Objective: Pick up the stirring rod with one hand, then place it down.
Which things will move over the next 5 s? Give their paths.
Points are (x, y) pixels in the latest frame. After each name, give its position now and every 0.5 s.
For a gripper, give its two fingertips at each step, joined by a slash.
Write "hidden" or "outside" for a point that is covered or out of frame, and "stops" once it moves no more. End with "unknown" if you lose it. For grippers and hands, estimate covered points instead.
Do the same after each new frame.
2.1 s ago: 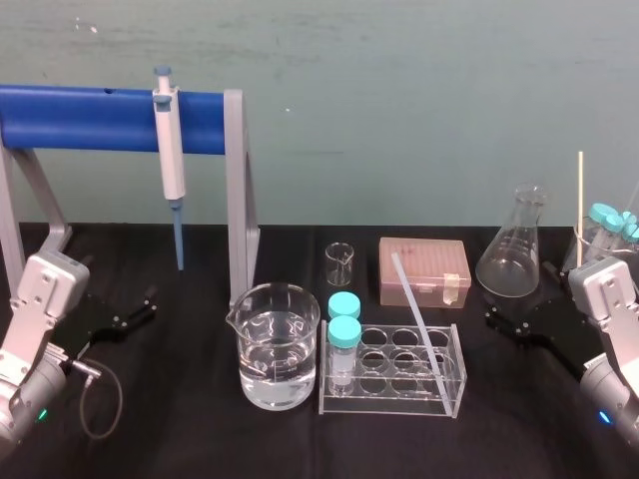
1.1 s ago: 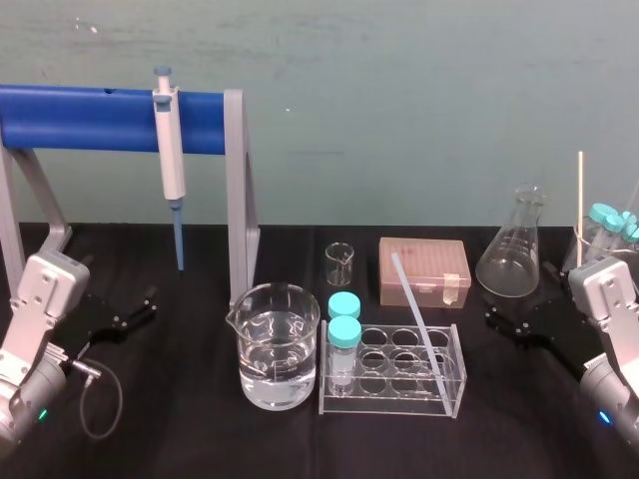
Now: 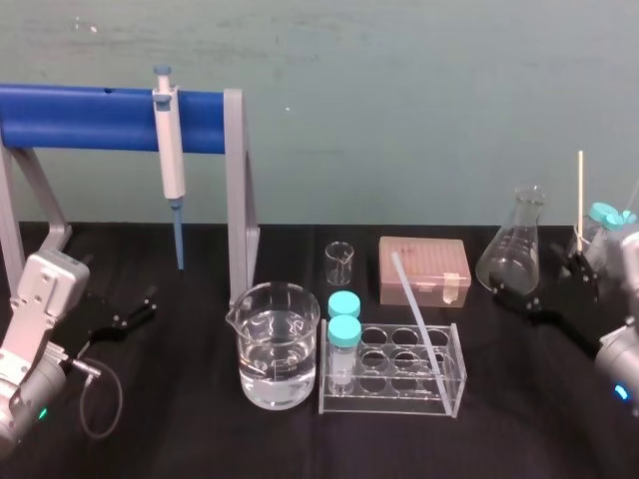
translucent white stirring rod: (422, 334) (422, 334) (422, 334) (422, 334) (422, 334) (422, 334) (422, 333) (427, 316) (439, 277) (451, 237) (464, 197)
robot's right gripper: (491, 276)/(545, 253) (443, 270)/(486, 250) (397, 305)/(434, 277) (381, 313)/(420, 284) (381, 313)/(418, 285) (390, 306)/(410, 290) (401, 300)/(405, 297) (406, 285)/(409, 282) (438, 254)/(441, 252) (475, 166)/(478, 163) (477, 142)/(480, 138)

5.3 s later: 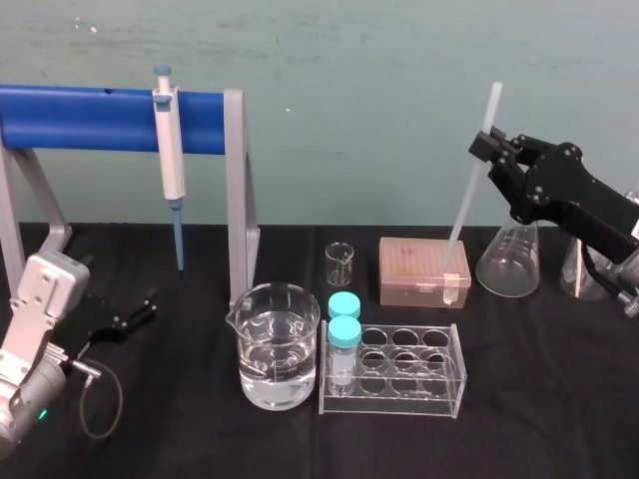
translucent white stirring rod: (472, 174) (470, 176) (468, 179) (468, 182) (468, 184) (469, 187) (466, 216) (461, 271) (449, 285) (438, 315) (438, 333)
robot's right gripper: (475, 142)/(478, 139) (470, 146)/(473, 143) (468, 149)/(471, 146) (469, 150)/(472, 147) (470, 153)/(474, 150) (470, 155)/(473, 152) (465, 187)/(468, 184) (459, 243)/(462, 239) (446, 258)/(449, 255) (431, 291)/(434, 287) (428, 306)/(431, 303)

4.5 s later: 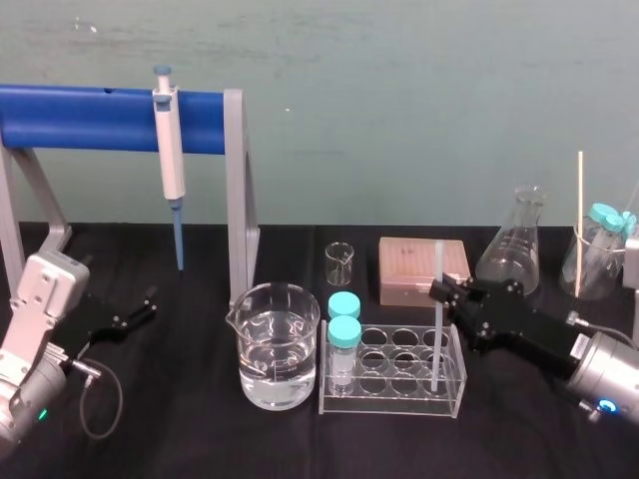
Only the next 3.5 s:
translucent white stirring rod: (438, 315) (438, 333) (430, 334) (422, 334) stops
robot's right gripper: (431, 291)/(434, 287) (428, 306)/(431, 303) (429, 304)/(431, 300) (421, 307)/(432, 294) (419, 302)/(448, 274) (519, 280)/(574, 275) stops

